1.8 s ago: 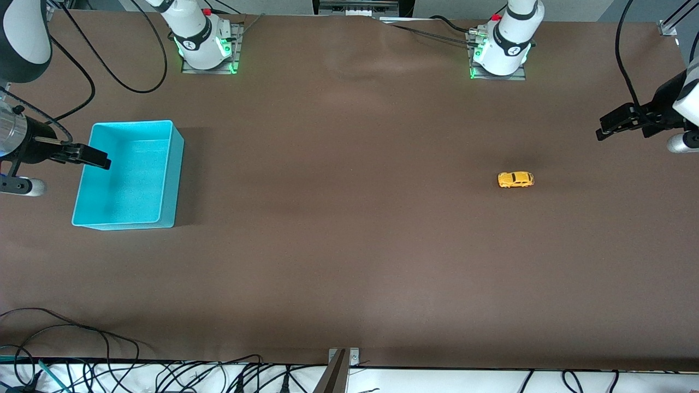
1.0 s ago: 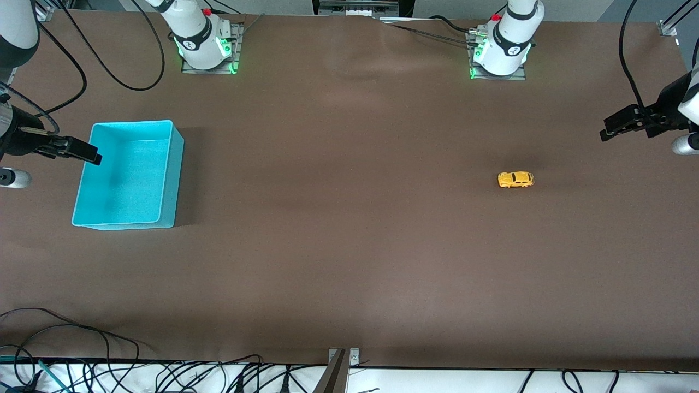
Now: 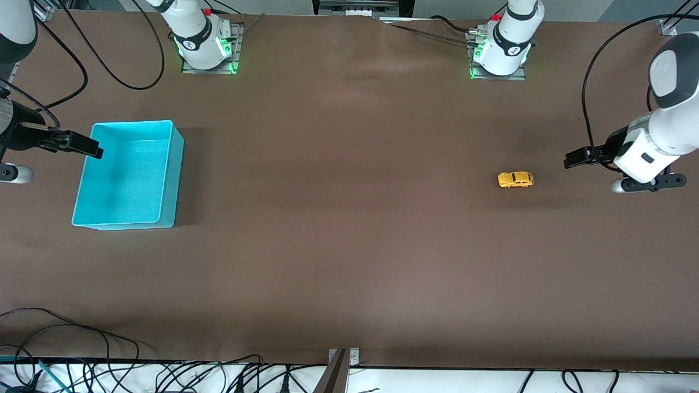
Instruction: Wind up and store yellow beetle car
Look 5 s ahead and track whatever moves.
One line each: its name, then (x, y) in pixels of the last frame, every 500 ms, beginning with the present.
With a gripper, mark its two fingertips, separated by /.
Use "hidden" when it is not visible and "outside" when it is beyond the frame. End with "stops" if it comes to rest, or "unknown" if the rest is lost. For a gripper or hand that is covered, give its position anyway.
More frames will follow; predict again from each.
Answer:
robot's left gripper: (566, 164)/(600, 161) (545, 178)/(576, 175) (534, 174)/(564, 176) (529, 167)/(556, 182) (529, 165)/(548, 189) (520, 160)/(530, 186) (518, 162)/(525, 187) (515, 164)/(520, 187) (515, 171)/(518, 183) stops

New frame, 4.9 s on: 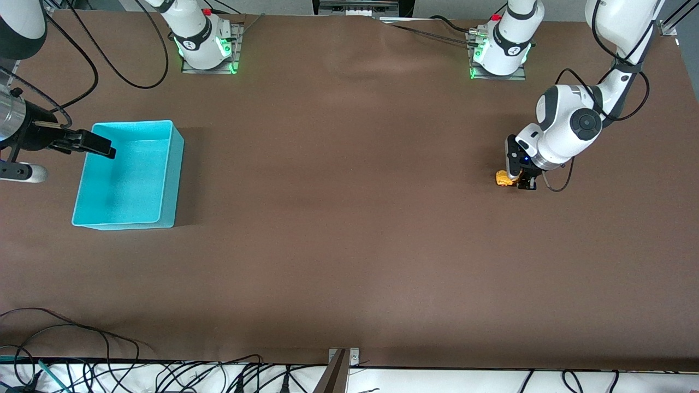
yellow beetle toy car: (513, 178) (521, 179) (537, 179) (552, 179) (561, 179) (554, 179) (501, 182) (385, 194) (263, 208) (192, 218) (192, 218)
robot's left gripper: (515, 172)/(516, 184) (523, 172)/(524, 184) (544, 172)/(545, 184) (562, 172)/(564, 185) (563, 173)/(565, 185) (557, 168)/(561, 190) (558, 167)/(562, 192) (559, 168)/(563, 193) (559, 170)/(564, 195) (573, 175)/(580, 201) (593, 173)/(603, 200)

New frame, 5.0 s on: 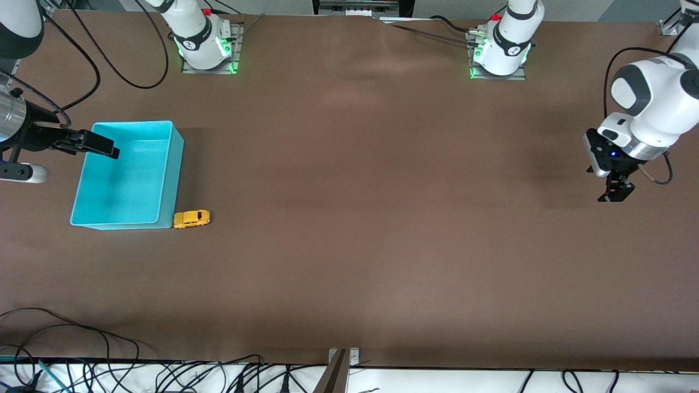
yellow beetle toy car: (192, 218) (192, 218) (192, 218) (192, 218) (192, 218) (192, 218) (192, 218) (192, 219) (191, 221) (189, 219) (180, 208)
robot's left gripper: (591, 173)/(602, 200) (625, 167)/(639, 199) (648, 134)/(672, 171) (649, 108)/(683, 142) (616, 98)/(658, 122) (592, 101)/(638, 113) (591, 113)/(637, 123) (583, 120)/(627, 123) stops
robot's right gripper: (78, 151)/(116, 154) (122, 180)/(159, 175) (154, 225)/(179, 201) (177, 248)/(185, 217) (180, 243)/(180, 213) (181, 239)/(182, 209) (189, 233)/(191, 207) (190, 229)/(191, 210) (191, 226)/(192, 213) stops

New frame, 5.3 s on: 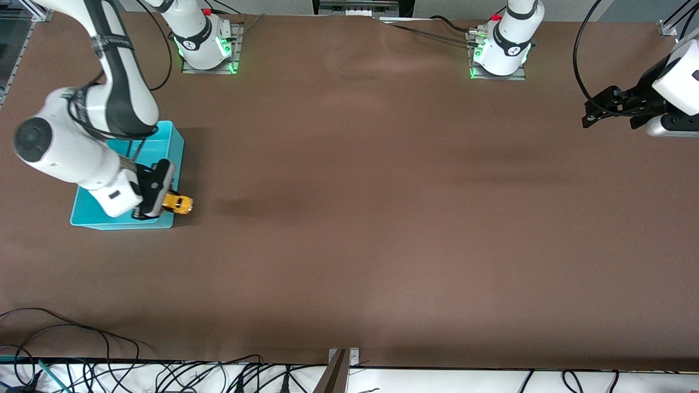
yellow beetle toy car: (175, 202) (135, 175) (129, 158) (134, 151) stops
robot's right gripper: (170, 209)/(175, 195) (129, 180)/(136, 167) (126, 163)/(134, 152) (129, 153)/(137, 143) (131, 153)/(138, 143) (127, 156)/(139, 142) (117, 162)/(130, 147) (93, 167)/(111, 150) (68, 164)/(104, 149) (69, 152)/(107, 150) (67, 132)/(109, 135)

